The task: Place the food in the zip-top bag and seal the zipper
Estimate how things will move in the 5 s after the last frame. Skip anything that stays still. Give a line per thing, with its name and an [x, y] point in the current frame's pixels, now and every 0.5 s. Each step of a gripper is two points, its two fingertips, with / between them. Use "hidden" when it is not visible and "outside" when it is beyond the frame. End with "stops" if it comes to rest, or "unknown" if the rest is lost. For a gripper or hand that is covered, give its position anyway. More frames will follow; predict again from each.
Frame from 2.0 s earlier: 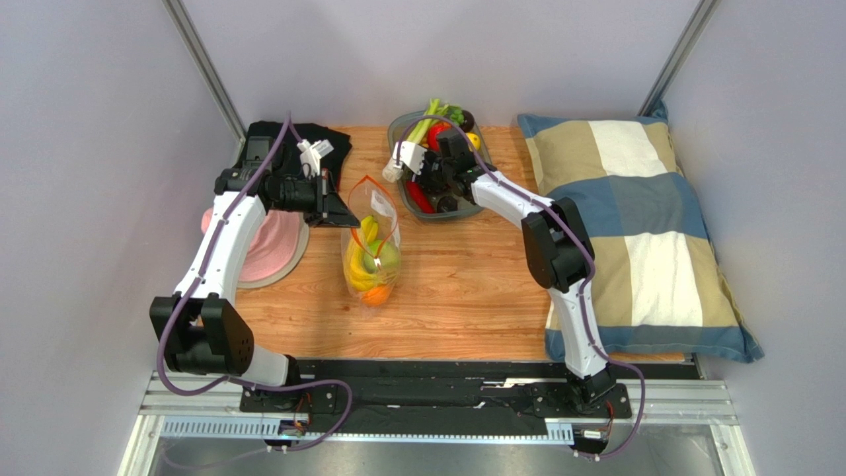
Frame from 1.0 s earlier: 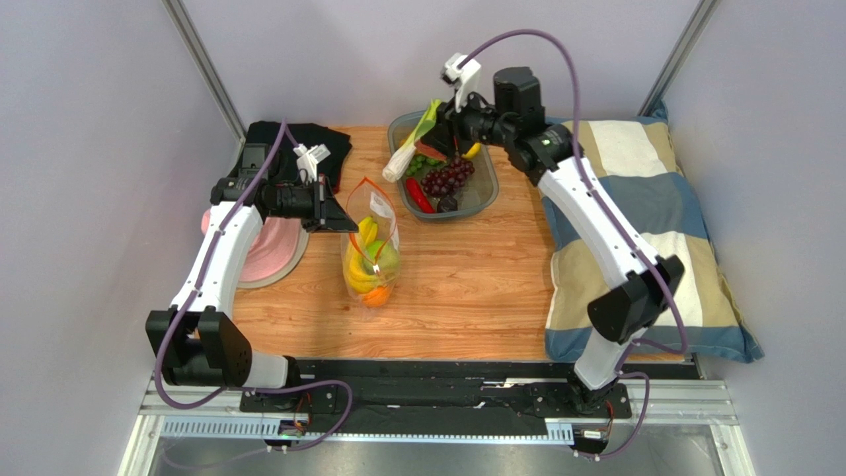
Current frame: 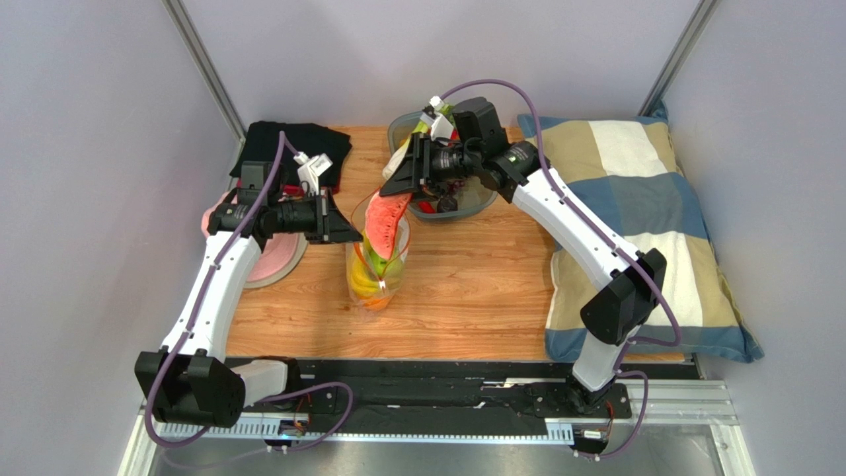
clear zip-top bag with orange zipper: [377, 250] [375, 250] [377, 253] [377, 254] [376, 250] [381, 253] [379, 253] [383, 256] [396, 257] [401, 254] [403, 254]
watermelon slice: [385, 225] [382, 238] [374, 262] [374, 264] [373, 261] [373, 262] [380, 268] [390, 268] [397, 262] [400, 254] [400, 254]
yellow banana bunch: [364, 264] [362, 265] [362, 267] [362, 267] [368, 256] [371, 255] [372, 258] [381, 272] [389, 274] [396, 271] [399, 272]
round green fruit: [385, 260] [383, 260] [385, 258] [386, 259] [390, 247] [395, 247] [396, 249] [402, 257] [405, 256] stops
orange fruit: [375, 297] [375, 298] [377, 300] [377, 301] [394, 283] [405, 280] [406, 280] [413, 281] [420, 281] [428, 275] [430, 275]
ridged green fruit: [377, 262] [374, 262] hidden hidden [379, 239] [381, 237] [381, 238] [393, 245] [398, 241] stops
robot's left gripper: [363, 237]/[363, 237] [363, 238]/[363, 238] [363, 239]/[363, 239] [363, 241]/[363, 241] [347, 232]/[364, 258] [355, 243]/[353, 286] [367, 274]/[367, 274] [382, 269]/[382, 269] [399, 254]/[399, 254] [406, 245]/[406, 245] [405, 244]/[405, 244]
robot's right gripper: [382, 193]/[391, 198] [374, 210]/[386, 215] [376, 208]/[398, 208] [396, 225]/[406, 221] [378, 215]/[378, 215] [368, 220]/[368, 220] [365, 218]/[365, 218] [421, 183]/[437, 170] [446, 262]/[457, 233] [427, 260]/[436, 230] [423, 248]/[428, 233]

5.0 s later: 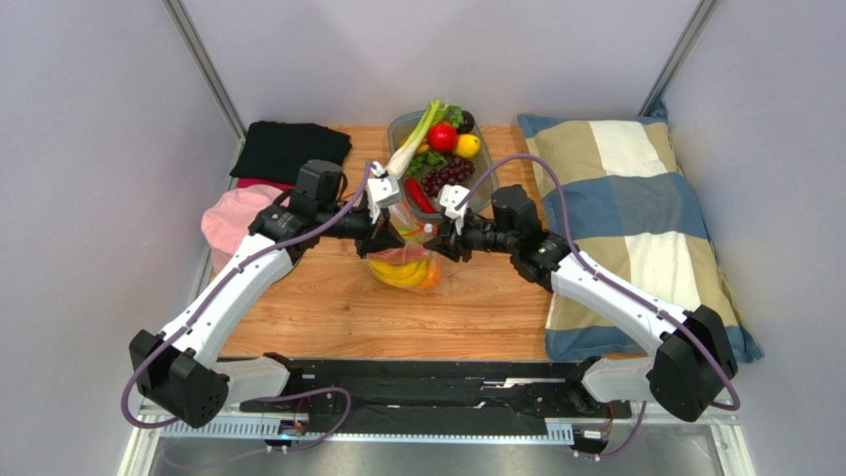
clear zip-top bag with orange zipper: [403, 254] [402, 254] [402, 258] [407, 261] [415, 266] [413, 267] [413, 267] [417, 261] [422, 257] stops
watermelon slice: [400, 254] [399, 255] [399, 256] [402, 260] [407, 262] [407, 265] [408, 267] [416, 264] [427, 260] [424, 258] [424, 265]
yellow banana bunch: [399, 272] [400, 274] [400, 274] [404, 276] [411, 280] [411, 282] [412, 282] [418, 277] [426, 275] [422, 272] [423, 269]
orange fruit: [430, 275] [431, 272] [431, 274] [435, 276] [443, 280] [444, 280] [444, 279] [450, 268] [455, 266] [453, 264] [455, 255]
ridged green fruit: [402, 237] [399, 238] hidden hidden hidden [391, 255] [392, 254] stops
robot's left gripper: [405, 244]/[405, 244] [406, 217]/[410, 240] [433, 228]/[432, 253] [435, 240]/[435, 240] [426, 245]/[426, 245] [422, 247]/[422, 247] [425, 245]/[425, 245] [398, 238]/[398, 238] [359, 238]/[359, 238] [356, 223]/[356, 223] [356, 233]/[356, 233]
robot's right gripper: [424, 244]/[426, 237] [426, 243]/[426, 243] [428, 245]/[428, 245] [432, 249]/[432, 249] [438, 252]/[439, 251] [437, 264]/[444, 241] [430, 245]/[430, 245] [453, 235]/[453, 235] [476, 226]/[476, 226] [477, 217]/[477, 217] [477, 235]/[477, 235]

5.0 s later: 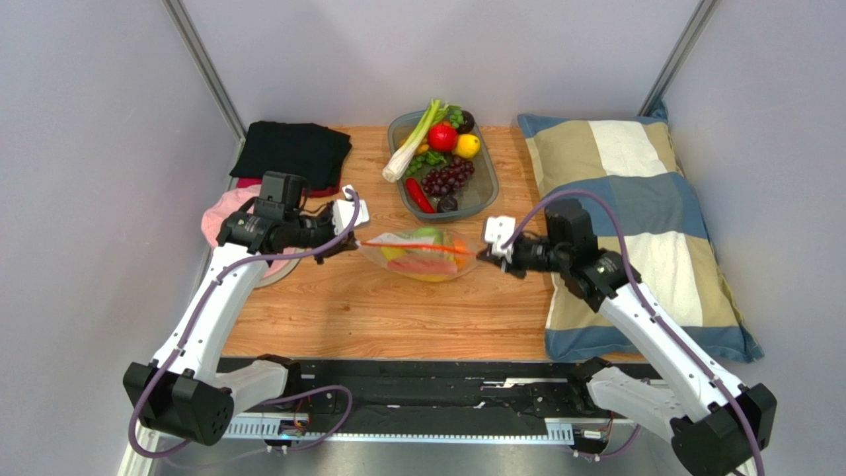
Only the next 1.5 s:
clear zip-top bag with orange zipper: [420, 255] [418, 297] [414, 308] [414, 308]
watermelon slice: [424, 266] [424, 314] [422, 325] [422, 325]
yellow banana bunch: [423, 268] [411, 283] stops
round green fruit: [426, 245] [419, 274] [414, 294] [414, 294]
orange fruit: [455, 254] [448, 269] [446, 276] [446, 276]
robot's left gripper: [357, 244]/[358, 245] [356, 285]/[358, 323] [340, 176]/[364, 193] [301, 178]/[329, 176]
robot's right gripper: [476, 257]/[476, 257] [483, 327]/[485, 284] [484, 192]/[515, 175] [528, 175]/[561, 175]

